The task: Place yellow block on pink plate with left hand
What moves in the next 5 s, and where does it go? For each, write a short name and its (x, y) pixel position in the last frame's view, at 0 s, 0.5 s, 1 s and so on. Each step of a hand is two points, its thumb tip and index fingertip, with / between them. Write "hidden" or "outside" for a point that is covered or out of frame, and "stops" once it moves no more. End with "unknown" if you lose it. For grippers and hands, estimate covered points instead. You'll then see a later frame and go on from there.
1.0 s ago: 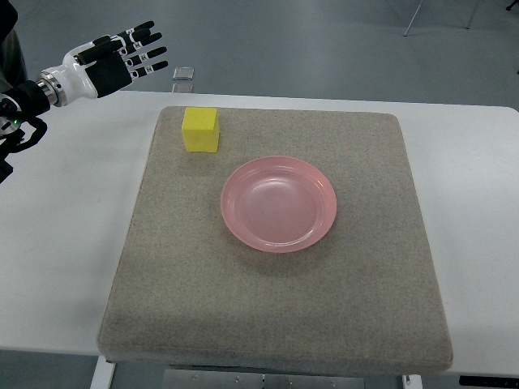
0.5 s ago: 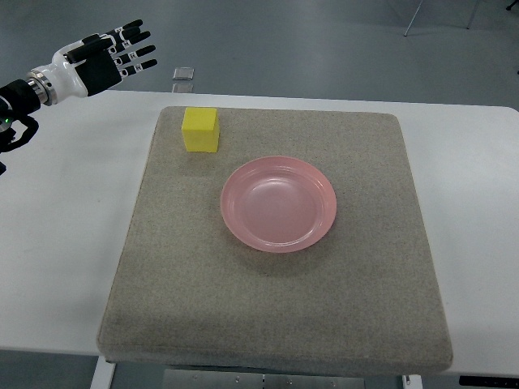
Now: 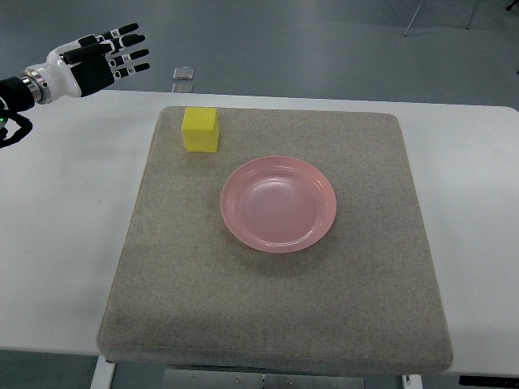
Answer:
yellow block: (200, 130) (200, 130) (200, 130) (200, 130) (200, 132) (200, 122) (209, 114) (246, 155) (268, 188) (278, 198) (280, 199)
left robot hand: (110, 47)/(138, 26) (178, 90)/(183, 42) (183, 126)/(205, 78) (191, 147)/(221, 98) (194, 151)/(215, 105) (195, 138)/(209, 94) (200, 131)/(221, 82) (232, 170)/(263, 121) (254, 200)/(287, 163) (254, 203)/(307, 165) (235, 163)/(277, 121)

